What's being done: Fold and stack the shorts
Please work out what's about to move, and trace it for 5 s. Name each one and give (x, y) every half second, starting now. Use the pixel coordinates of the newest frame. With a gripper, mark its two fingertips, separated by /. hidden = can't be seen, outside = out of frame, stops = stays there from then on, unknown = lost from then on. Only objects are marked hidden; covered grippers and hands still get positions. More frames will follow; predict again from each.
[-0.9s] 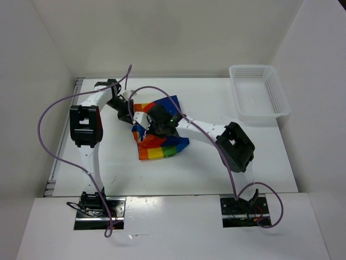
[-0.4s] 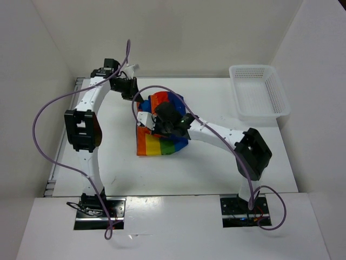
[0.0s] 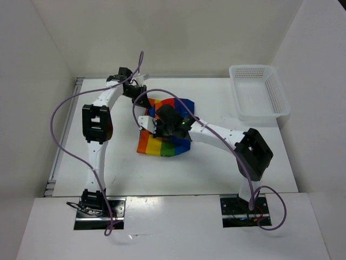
rainbow striped shorts: (165, 127) (167, 128) (167, 128) (167, 127) (164, 129) (159, 131) (156, 133) (156, 133) (156, 132) (157, 132) (161, 131)
robot's left gripper: (151, 108)/(151, 108) (148, 111)/(155, 110) (138, 95)/(149, 97) (147, 130)/(155, 130) (151, 132)/(151, 132) (142, 146)/(142, 146) (135, 138)/(143, 138) (136, 116)/(146, 117) (142, 120)/(145, 120) (148, 118)/(149, 118) (148, 117)/(149, 117)
robot's right gripper: (159, 133)/(159, 132) (155, 105)/(162, 96) (163, 101)/(172, 94) (186, 99)/(199, 97) (186, 105)/(198, 104) (185, 108)/(196, 108) (183, 107)/(195, 105) (182, 109)/(193, 106) (180, 111)/(191, 109) (187, 91)/(199, 88) (195, 86)/(207, 83)

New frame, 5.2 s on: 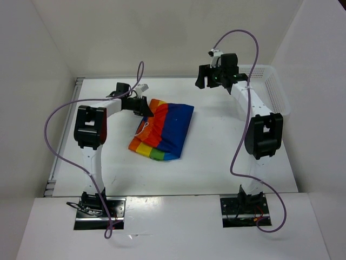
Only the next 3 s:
rainbow striped shorts: (162, 130) (161, 126) (157, 123) (154, 121) stops
robot's left gripper: (152, 115)/(153, 115) (152, 111)/(157, 112) (137, 110)/(145, 110) (130, 100)/(141, 100) (110, 89)/(126, 90) (75, 120)/(93, 117) (77, 123)/(95, 119)
robot's right gripper: (196, 84)/(208, 82) (194, 101)/(205, 100) (185, 107)/(195, 109) (179, 107)/(189, 108) (190, 97)/(204, 92) (218, 113)/(234, 104) (233, 121)/(252, 114)

